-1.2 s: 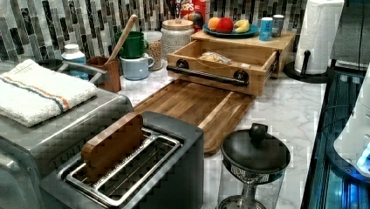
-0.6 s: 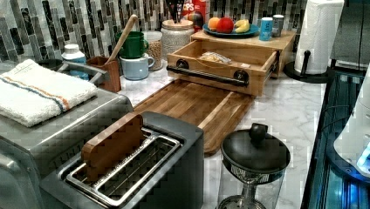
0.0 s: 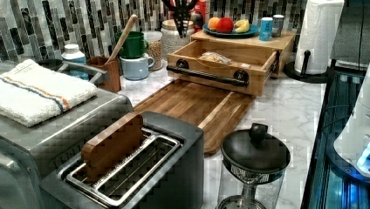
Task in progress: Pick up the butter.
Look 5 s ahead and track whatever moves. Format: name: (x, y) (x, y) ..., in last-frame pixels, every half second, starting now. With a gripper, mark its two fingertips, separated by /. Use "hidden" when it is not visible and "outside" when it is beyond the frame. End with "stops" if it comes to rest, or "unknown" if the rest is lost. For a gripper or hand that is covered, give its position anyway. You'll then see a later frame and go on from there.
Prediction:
black robot gripper: (181, 38)/(184, 38) (197, 40)/(200, 40) (209, 36)/(212, 36) (219, 33)/(224, 32) (221, 32)/(238, 31) (225, 36)/(252, 35) (228, 50)/(256, 48) (231, 61)/(257, 61) (232, 62)/(256, 65) (233, 67)/(256, 70) (236, 68)/(251, 70)

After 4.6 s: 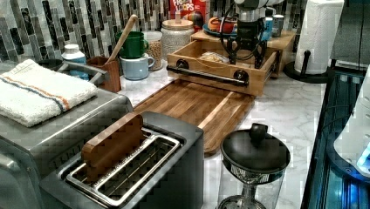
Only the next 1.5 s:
black robot gripper: (234, 68)/(256, 70) (237, 68)/(250, 70) (240, 69)/(246, 70) (242, 69)/(248, 70)

